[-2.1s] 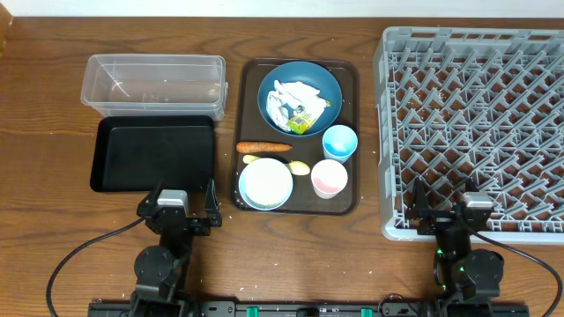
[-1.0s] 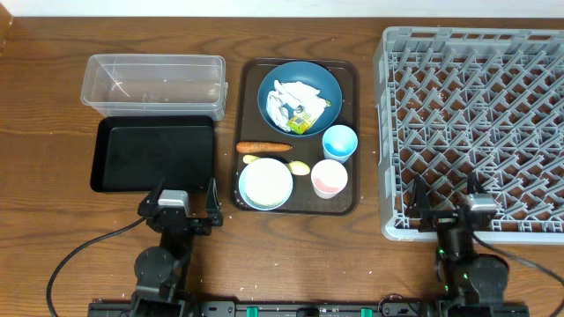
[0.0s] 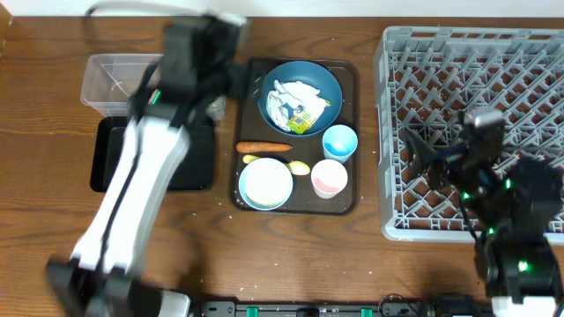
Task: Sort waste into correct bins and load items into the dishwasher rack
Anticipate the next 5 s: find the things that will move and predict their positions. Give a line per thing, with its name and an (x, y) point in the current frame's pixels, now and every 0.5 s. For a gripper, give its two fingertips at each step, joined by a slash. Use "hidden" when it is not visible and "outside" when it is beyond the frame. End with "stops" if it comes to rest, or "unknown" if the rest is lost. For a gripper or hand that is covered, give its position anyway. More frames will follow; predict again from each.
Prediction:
yellow-green wrapper: (308, 116) (308, 116) (309, 115) (309, 105) (302, 83) (249, 84) (197, 86) (188, 89) (191, 93) stops
large crumpled white napkin: (299, 96) (299, 96) (300, 96) (300, 88) (295, 69) (234, 79) (173, 89) (157, 93) (153, 96) stops
robot's left gripper: (222, 52)/(265, 67) (278, 73)/(311, 90) (280, 94)/(311, 108) (294, 101)/(295, 101) (284, 65)/(285, 66) (179, 46)/(180, 45) (156, 81)/(166, 74) (171, 65)/(203, 51) (268, 77)/(302, 87) (267, 94)/(298, 105) (282, 99)/(283, 99)
robot's right gripper: (403, 130)/(453, 114) (386, 144)/(429, 126) (388, 146)/(432, 130) (388, 146)/(432, 131) (388, 146)/(432, 131) (389, 146)/(432, 131) (388, 147)/(432, 132) stops

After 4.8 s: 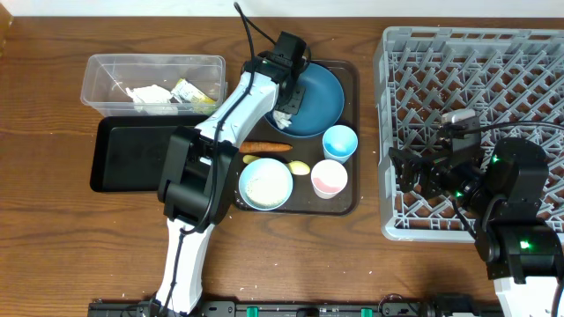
small crumpled white napkin: (283, 112) (279, 92) (208, 91) (170, 92) (163, 92) stops
light blue bowl: (265, 184) (265, 184) (265, 184) (265, 184) (265, 184) (265, 184) (265, 184) (265, 184) (262, 179) (259, 175) (249, 168)
white rice: (266, 183) (266, 183) (266, 183) (266, 183) (266, 183) (266, 183) (266, 183) (266, 183) (263, 178) (260, 175) (249, 168)
yellow spoon: (278, 164) (278, 164) (278, 164) (278, 164) (278, 164) (278, 164) (278, 164) (278, 164) (279, 158) (280, 152) (280, 151)
robot's left gripper: (280, 99)/(285, 101) (267, 71)/(268, 71) (158, 65)/(163, 63) (157, 85)/(184, 75) (203, 124)/(236, 121) (261, 163)/(288, 164) (276, 173)/(298, 176) (279, 174)/(296, 176) (280, 178)/(293, 179) (284, 178)/(285, 178) (284, 175)/(285, 175)

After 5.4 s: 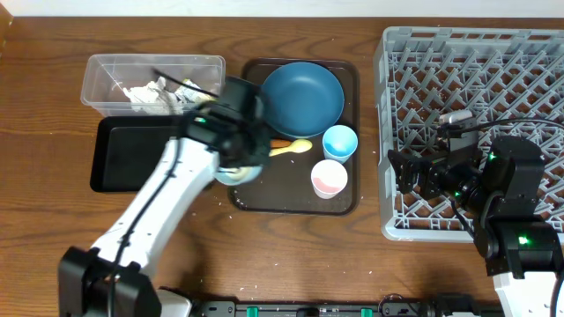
light blue bowl: (237, 159) (179, 148) (171, 143) (153, 133) (144, 124) (144, 124) (144, 124) (144, 123) (153, 117) (218, 133) (259, 155)
white rice: (235, 159) (174, 150) (164, 150) (151, 162) stops
robot's left gripper: (256, 152)/(257, 152) (191, 136)/(191, 136) (170, 129)/(171, 129) (148, 122)/(148, 121) (135, 111)/(134, 110) (134, 109)/(134, 108) (134, 110)/(133, 109) (130, 108)/(129, 108) (132, 103)/(132, 103) (222, 103)/(223, 102) (289, 172)/(290, 172)

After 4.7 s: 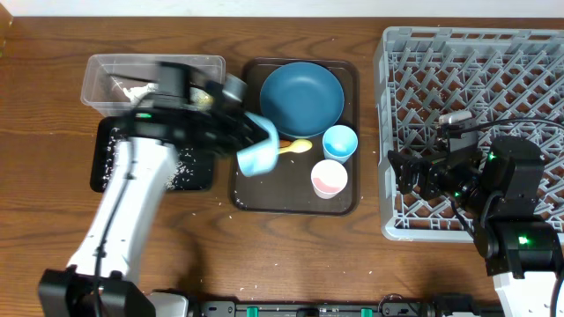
light blue bowl: (257, 145) (260, 161) (262, 177) stops
pink cup: (329, 179) (329, 179) (329, 179) (329, 179) (329, 179) (329, 179) (310, 147) (291, 115) (293, 109) stops
robot's left gripper: (270, 141)/(270, 141) (288, 179)/(289, 179) (282, 183)/(286, 184) (282, 178)/(300, 184) (295, 159)/(318, 167) (305, 172)/(321, 177) (314, 177)/(315, 177) (269, 119)/(270, 119) (276, 110)/(276, 110) (278, 115)/(278, 115) (280, 116)/(280, 116)
robot's right gripper: (389, 153)/(432, 140) (389, 154)/(432, 142) (389, 154)/(432, 142) (389, 152)/(432, 139) (387, 150)/(429, 140) (386, 150)/(428, 140) (386, 150)/(428, 140) (377, 135)/(412, 117) (313, 129)/(334, 93) (291, 136)/(303, 97) (290, 136)/(297, 100)

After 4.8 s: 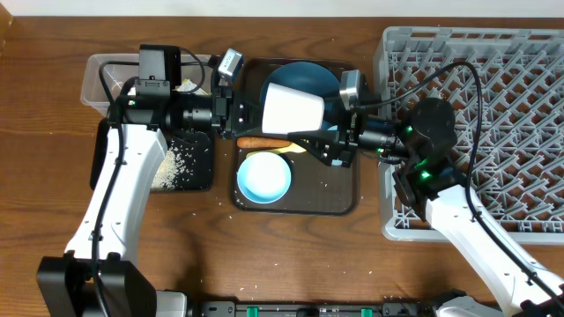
pink cup: (293, 109) (296, 114) (295, 116) (338, 101) (358, 107) (387, 126) (433, 151) (425, 163) (418, 170) stops
robot's left gripper: (279, 115)/(279, 115) (280, 116)/(280, 116) (280, 117)/(280, 115) (278, 116)/(280, 114) (241, 109)/(247, 107) (213, 117)/(221, 115) (207, 119)/(214, 117) (206, 120)/(213, 117) (206, 124)/(214, 122) (258, 122)/(268, 124) (314, 132)/(330, 138)
robot's right gripper: (289, 135)/(295, 107) (291, 135)/(298, 98) (293, 134)/(297, 104) (337, 115)/(342, 90) (354, 107)/(365, 97) (384, 132)/(406, 130) (424, 153)/(453, 157) (416, 164)/(443, 168) (405, 162)/(435, 167) (403, 143)/(449, 151) (414, 132)/(461, 140)

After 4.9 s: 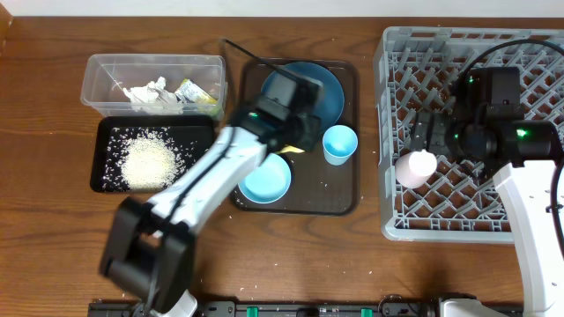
light blue cup: (339, 144) (335, 140) (332, 136) (309, 108) (304, 105) (304, 103) (304, 102) (321, 101) (356, 104) (411, 137) (466, 170)
robot's left gripper: (303, 125)/(318, 131) (320, 140)/(332, 144) (318, 134)/(319, 134) (293, 103)/(294, 103) (297, 103)/(297, 103) (297, 104)/(297, 103) (297, 104)/(297, 104) (297, 105)/(298, 102) (289, 91)/(293, 88) (257, 106)/(269, 101) (243, 113)/(257, 108)
robot's right gripper: (413, 131)/(460, 139) (414, 132)/(462, 140) (406, 126)/(453, 133) (344, 97)/(373, 78) (312, 120)/(332, 87) (304, 126)/(314, 92) (302, 122)/(306, 91) (303, 121)/(306, 96) (365, 108)/(378, 97) (445, 150)/(472, 157) (476, 168)/(503, 181)

